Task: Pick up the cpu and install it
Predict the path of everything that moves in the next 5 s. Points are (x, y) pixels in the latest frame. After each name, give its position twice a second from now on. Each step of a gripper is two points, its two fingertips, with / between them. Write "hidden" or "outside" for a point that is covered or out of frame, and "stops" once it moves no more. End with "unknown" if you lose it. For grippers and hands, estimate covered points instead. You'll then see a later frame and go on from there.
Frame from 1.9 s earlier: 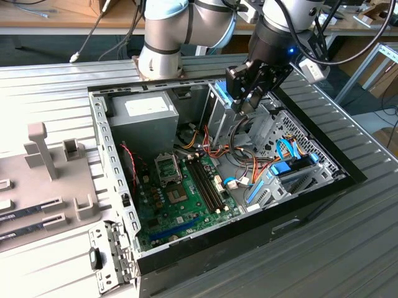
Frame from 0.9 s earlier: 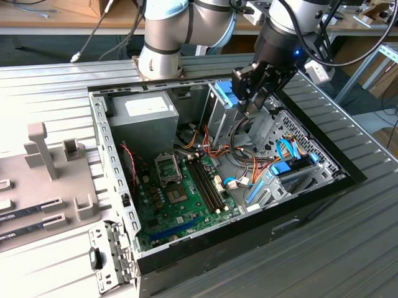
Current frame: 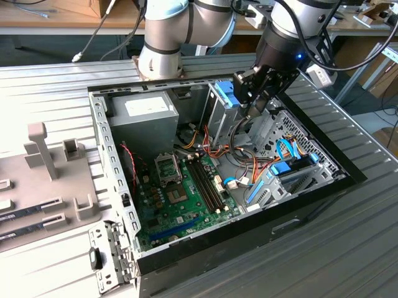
small square CPU chip: (246, 116) (246, 117) (245, 119) (244, 122) (244, 127) (244, 130) (244, 133) (243, 137) (243, 140) (243, 142) (243, 144)
gripper: (258, 110)/(243, 113) (257, 110)/(243, 113) (256, 112)/(241, 116) (256, 116)/(240, 120) (255, 119)/(240, 123) (255, 123)/(240, 127) (255, 127)/(240, 131) (255, 131)/(239, 135) (255, 133)/(239, 138) (255, 136)/(239, 140) (255, 137)/(240, 142)

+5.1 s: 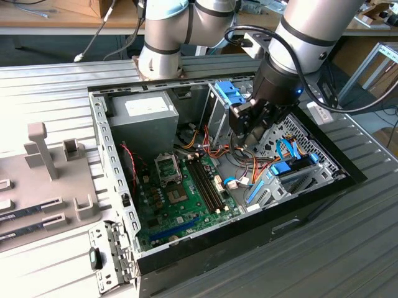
small square CPU chip: (243, 145) (244, 146) (244, 147) (244, 148) (244, 149) (244, 150) (244, 150) stops

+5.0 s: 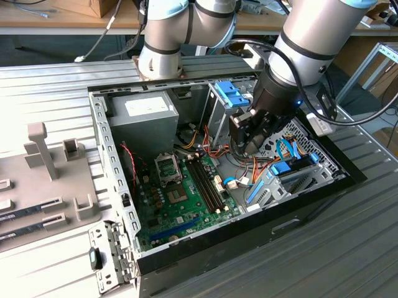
small square CPU chip: (243, 153) (243, 155) (243, 157) (240, 159) (234, 161) (221, 163) (210, 165) (207, 165) (204, 165) stops
gripper: (255, 145)/(240, 150) (255, 147)/(240, 152) (255, 149)/(240, 154) (252, 150)/(237, 155) (248, 151)/(232, 156) (229, 155)/(213, 160) (224, 156)/(207, 161) (221, 157)/(204, 162) (218, 156)/(201, 161) (217, 157)/(200, 162) (215, 159)/(198, 163)

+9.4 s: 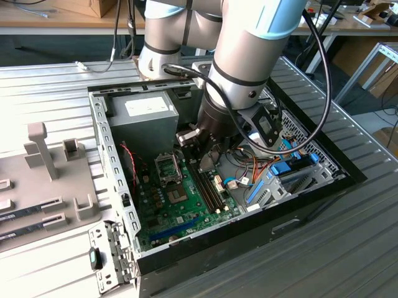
small square CPU chip: (198, 169) (198, 170) (197, 170) (196, 171) (196, 171) (195, 171) (194, 172) (194, 172) (193, 173) (189, 176) (186, 178)
gripper: (213, 161)/(196, 165) (212, 161)/(195, 166) (212, 161)/(195, 166) (211, 161)/(194, 166) (210, 161)/(193, 166) (208, 162)/(191, 167) (208, 163)/(191, 168) (208, 163)/(191, 168) (206, 164)/(189, 169) (203, 167)/(186, 171) (200, 169)/(183, 174)

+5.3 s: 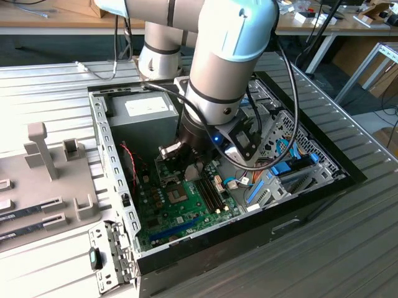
small square CPU chip: (184, 179) (182, 183) (179, 187) (177, 190) (174, 194) (174, 195) (174, 196) stops
gripper: (197, 172)/(180, 177) (193, 176)/(176, 181) (192, 180)/(175, 184) (190, 182)/(173, 186) (188, 185)/(171, 189) (188, 186)/(171, 191) (187, 188)/(171, 192) (187, 190)/(170, 194) stops

